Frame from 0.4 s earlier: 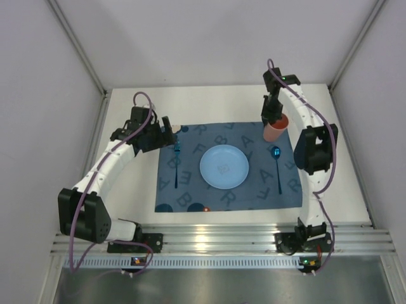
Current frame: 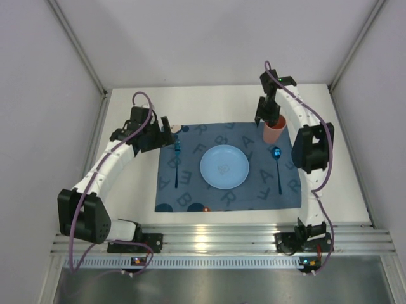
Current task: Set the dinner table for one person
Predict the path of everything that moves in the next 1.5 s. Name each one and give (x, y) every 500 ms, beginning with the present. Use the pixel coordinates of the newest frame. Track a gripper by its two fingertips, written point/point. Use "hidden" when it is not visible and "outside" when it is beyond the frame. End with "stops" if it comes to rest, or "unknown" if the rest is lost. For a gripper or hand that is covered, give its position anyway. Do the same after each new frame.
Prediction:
robot's left gripper: (156, 147)/(174, 141) (156, 146)/(174, 140) (154, 148)/(173, 142) (138, 158)/(159, 151)
robot's right gripper: (259, 126)/(266, 128) (262, 108)/(280, 111) (274, 141)/(297, 147) (281, 163)/(301, 166)

